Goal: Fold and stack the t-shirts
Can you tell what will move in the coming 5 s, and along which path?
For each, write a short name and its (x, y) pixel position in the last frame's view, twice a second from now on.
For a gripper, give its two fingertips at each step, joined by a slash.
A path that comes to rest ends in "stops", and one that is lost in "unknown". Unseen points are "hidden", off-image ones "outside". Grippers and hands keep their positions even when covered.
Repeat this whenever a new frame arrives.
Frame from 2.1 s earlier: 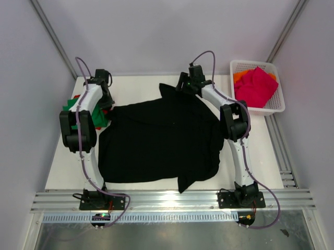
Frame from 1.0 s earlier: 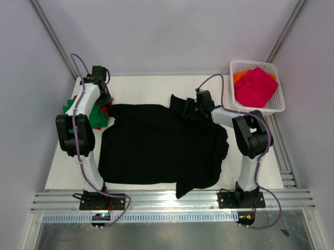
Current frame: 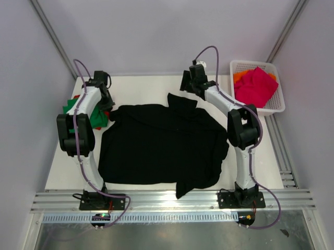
robot's left gripper: (109, 111)/(109, 111) (109, 113)/(109, 113) (109, 112)/(109, 112) (108, 111)/(108, 111) (108, 111)/(108, 111) (106, 107)/(106, 107) (105, 104)/(105, 104) (105, 102)/(105, 102) (108, 108)/(108, 108) (111, 111)/(111, 111) (113, 116)/(113, 116)
robot's right gripper: (182, 87)/(192, 89) (194, 100)/(204, 102) (192, 101)/(202, 104) (190, 100)/(199, 102) (188, 97)/(197, 100) (189, 98)/(196, 100) (194, 101)/(194, 101) (196, 103)/(196, 103) (195, 94)/(195, 94) (195, 99)/(195, 99) (200, 109)/(200, 109)

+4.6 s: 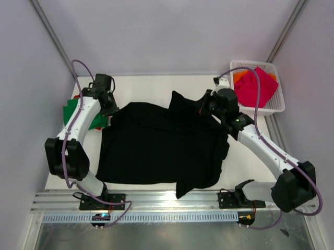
black t-shirt: (164, 144) (164, 146) (164, 150) (164, 152) (165, 153) (166, 155) stops
robot's left gripper: (114, 114)/(114, 114) (112, 116)/(112, 116) (95, 119)/(95, 119) (88, 120)/(88, 120) (87, 124)/(87, 124) (91, 138)/(91, 138) (92, 145)/(92, 145) (94, 151)/(94, 151) (97, 155)/(97, 155) (97, 156)/(97, 156) (92, 158)/(103, 154)
robot's right gripper: (196, 103)/(196, 103) (202, 111)/(202, 111) (204, 113)/(204, 113) (210, 113)/(210, 113) (216, 117)/(216, 117) (215, 120)/(215, 120) (213, 119)/(213, 119) (213, 120)/(213, 120) (220, 128)/(220, 128) (222, 136)/(222, 136) (217, 134)/(228, 141)

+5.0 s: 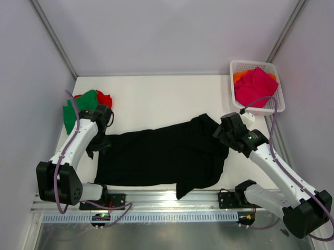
robot's left gripper: (92, 158)/(103, 154) (95, 157)/(105, 152) (100, 153)/(110, 148) (101, 149)/(111, 144) (101, 148)/(111, 142) (100, 145)/(110, 140) (97, 142)/(107, 136) stops
robot's right gripper: (217, 134)/(228, 141) (207, 124)/(219, 130) (187, 116)/(197, 119) (183, 115)/(194, 119) (188, 127)/(198, 131) (190, 128)/(200, 134) (202, 127)/(211, 134) (194, 108)/(205, 113) (182, 122)/(193, 123) (173, 127)/(184, 127) (165, 134)/(176, 134)

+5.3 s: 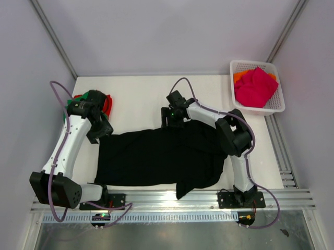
black t-shirt: (168, 156) (168, 156) (168, 156) (168, 156) (168, 155) (167, 148) (169, 141) (172, 138) stops
robot's left gripper: (98, 142)/(108, 136) (98, 140)/(107, 134) (98, 139)/(107, 133) (98, 140)/(108, 133) (98, 139)/(108, 133) (97, 139)/(107, 132) (96, 137)/(106, 130) (96, 139)/(106, 132) (97, 140)/(107, 134) (106, 148)/(115, 142) (107, 148)/(116, 142)
robot's right gripper: (162, 130)/(173, 130) (161, 126)/(171, 126) (166, 128)/(176, 127) (161, 136)/(172, 134) (156, 141)/(166, 138) (150, 133)/(161, 131) (163, 117)/(173, 118) (167, 117)/(177, 117) (172, 115)/(183, 115) (174, 149)/(185, 149) (181, 153)/(193, 155)

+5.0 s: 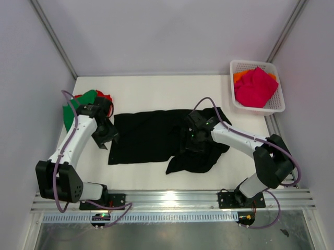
robot's left gripper: (107, 148)/(116, 142) (108, 146)/(117, 140) (107, 145)/(117, 140) (107, 145)/(117, 140) (108, 144)/(118, 139) (109, 144)/(118, 140) (108, 141)/(118, 136) (107, 142)/(117, 137) (107, 144)/(116, 139) stops
robot's right gripper: (181, 153)/(192, 155) (189, 163)/(201, 167) (199, 164)/(210, 172) (205, 158)/(216, 165) (207, 168)/(219, 175) (206, 171)/(217, 178) (205, 171)/(216, 177) (206, 172)/(209, 173) (201, 167)/(202, 167) (199, 153)/(200, 154) (204, 135)/(205, 135)

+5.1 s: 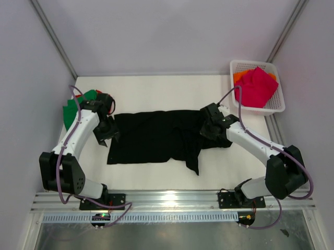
robot's left gripper: (107, 146)/(117, 141) (108, 146)/(117, 141) (111, 155)/(120, 150) (104, 170)/(111, 162) (102, 172)/(107, 162) (103, 170)/(108, 160) (103, 167)/(108, 158) (101, 165)/(107, 156) (102, 166)/(108, 157) (103, 168)/(108, 159) (104, 174)/(109, 164)
robot's right gripper: (203, 134)/(204, 135) (211, 126)/(212, 126) (206, 124)/(212, 127) (207, 129)/(214, 133) (208, 132)/(215, 136) (204, 161)/(210, 165) (204, 165)/(210, 169) (206, 166)/(206, 166) (203, 148)/(203, 148) (197, 132)/(197, 132) (191, 129)/(198, 132)

